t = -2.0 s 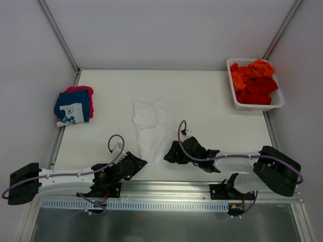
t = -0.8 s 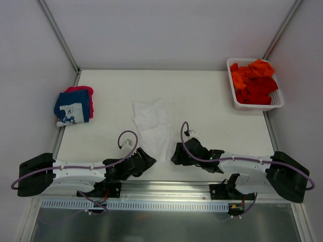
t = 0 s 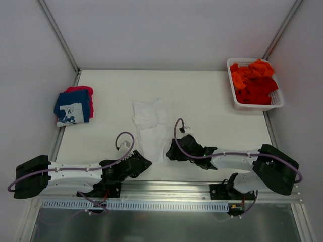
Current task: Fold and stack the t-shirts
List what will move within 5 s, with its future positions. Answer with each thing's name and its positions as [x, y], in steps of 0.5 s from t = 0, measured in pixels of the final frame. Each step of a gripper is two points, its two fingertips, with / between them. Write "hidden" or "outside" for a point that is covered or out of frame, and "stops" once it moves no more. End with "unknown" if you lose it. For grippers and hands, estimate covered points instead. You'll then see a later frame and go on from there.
white t-shirt: [152, 131] [153, 131] [164, 137] [169, 143] [168, 137] [166, 130] [166, 123] [167, 111] [165, 100] [164, 85] [164, 82]
robot's left gripper: [147, 165]/[151, 162] [147, 165]/[148, 164] [150, 169]/[151, 169] [157, 169]/[158, 169] [152, 159]/[153, 158] [151, 144]/[151, 144] [149, 129]/[150, 128] [153, 109]/[154, 109] [151, 97]/[151, 97] [146, 74]/[161, 69] [142, 80]/[157, 76]
robot's right gripper: [167, 155]/[174, 154] [171, 156]/[172, 156] [179, 164]/[179, 164] [186, 168]/[187, 168] [182, 157]/[183, 157] [181, 142]/[181, 142] [177, 129]/[177, 129] [177, 110]/[177, 110] [174, 95]/[175, 95] [167, 72]/[179, 73] [172, 81]/[182, 82]

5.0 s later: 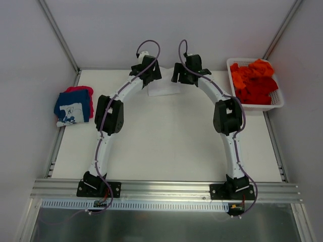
white t-shirt: [164, 82] [164, 82] [164, 82] [167, 108] [165, 141] [160, 162] [157, 166] stops
robot's left gripper: [142, 79]/[157, 76] [155, 71]/[156, 70] [157, 88]/[157, 88] [160, 105]/[160, 105] [158, 145]/[159, 145] [153, 176]/[153, 176] [137, 170]/[157, 164] [117, 168]/[134, 163] [127, 173]/[143, 168] [132, 174]/[147, 170] [135, 175]/[146, 171]
robot's right gripper: [172, 81]/[183, 82] [172, 71]/[172, 71] [171, 89]/[171, 89] [169, 114]/[169, 114] [176, 144]/[176, 144] [182, 170]/[182, 170] [175, 159]/[188, 154] [169, 148]/[181, 144] [164, 150]/[175, 146] [166, 154]/[172, 151] [165, 155]/[170, 153]

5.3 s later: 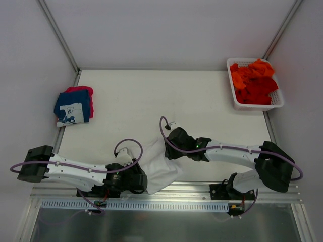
white t-shirt: [157, 165] [157, 165] [157, 165] [157, 165] [157, 165] [156, 163] [154, 159] [153, 155] [151, 150] [147, 146] [143, 142]
robot's left gripper: [138, 174]/[144, 172] [138, 175]/[144, 172] [138, 175]/[144, 173] [139, 175]/[143, 173] [141, 174]/[142, 174] [143, 173]/[143, 172] [142, 169]/[143, 169] [134, 161]/[135, 161] [131, 157]/[132, 157] [126, 151]/[127, 151] [122, 148]/[123, 147]
robot's right gripper: [165, 155]/[169, 153] [164, 157]/[169, 155] [163, 157]/[169, 155] [162, 160]/[167, 158] [165, 158]/[165, 158] [166, 152]/[166, 152] [165, 149]/[165, 149] [160, 143]/[160, 143] [157, 138]/[157, 138] [152, 131]/[152, 131] [147, 127]/[147, 127]

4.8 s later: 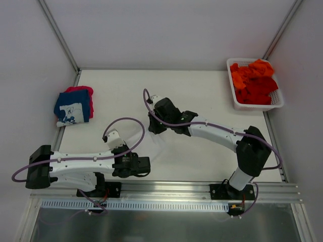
white t-shirt: [145, 144] [140, 140] [136, 137] [133, 134] [129, 127] [129, 127] [125, 129] [124, 129] stops
robot's left gripper: [124, 149]/[125, 149] [120, 146]/[121, 145] [117, 137]/[118, 136] [114, 132]/[115, 131] [112, 127]/[113, 126] [111, 124]/[111, 123] [106, 128]/[106, 128] [98, 133]/[109, 119] [117, 120]/[118, 119] [119, 127]/[120, 127] [118, 131]/[119, 131]
robot's right gripper: [150, 129]/[150, 129] [144, 124]/[144, 124] [140, 117]/[140, 117] [136, 116]/[136, 116] [130, 107]/[130, 107] [132, 109]/[132, 109] [127, 109]/[128, 109] [125, 111]/[134, 109] [142, 100]/[142, 100] [139, 121]/[139, 121] [136, 120]/[136, 120]

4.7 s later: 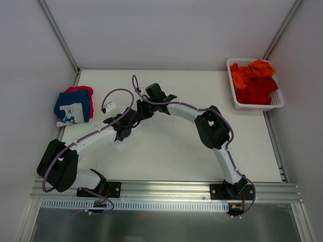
white t-shirt: [123, 129] [121, 128] [120, 127] [130, 135] [140, 145] [146, 161] stops
robot's left gripper: [120, 128]/[120, 128] [118, 132]/[119, 132] [117, 134]/[118, 134] [122, 136]/[123, 136] [133, 150]/[133, 149] [140, 169]/[141, 169] [128, 160]/[147, 152] [109, 161]/[123, 154] [115, 159]/[127, 154] [126, 152]/[136, 149] [134, 148]/[135, 148]
robot's right gripper: [136, 121]/[136, 121] [136, 119]/[136, 119] [126, 115]/[126, 115] [137, 132]/[137, 132] [155, 149]/[155, 149] [163, 168]/[163, 168] [162, 156]/[168, 151] [157, 159]/[163, 155] [156, 156]/[162, 152] [156, 155]/[161, 152] [157, 154]/[157, 154]

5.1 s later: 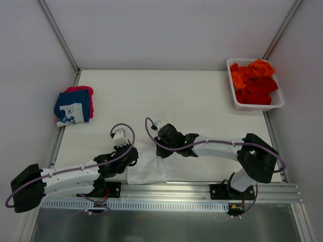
white t-shirt: [147, 163] [148, 157] [149, 155] [149, 156] [149, 150] [150, 144] [151, 143] [151, 143] [150, 144] stops
robot's left gripper: [134, 148]/[135, 148] [136, 141]/[137, 141] [137, 137]/[139, 137] [137, 138]/[137, 138] [136, 126]/[136, 126] [139, 127]/[149, 125] [131, 115]/[148, 111] [139, 133]/[140, 133] [143, 142]/[144, 142] [148, 152]/[148, 152] [148, 152]/[149, 152]
robot's right gripper: [157, 154]/[157, 154] [159, 148]/[159, 148] [161, 145]/[161, 145] [161, 147]/[161, 147] [160, 136]/[160, 136] [165, 135]/[165, 135] [166, 129]/[175, 126] [167, 135]/[167, 135] [160, 149]/[160, 149] [163, 154]/[163, 154] [158, 151]/[158, 151]

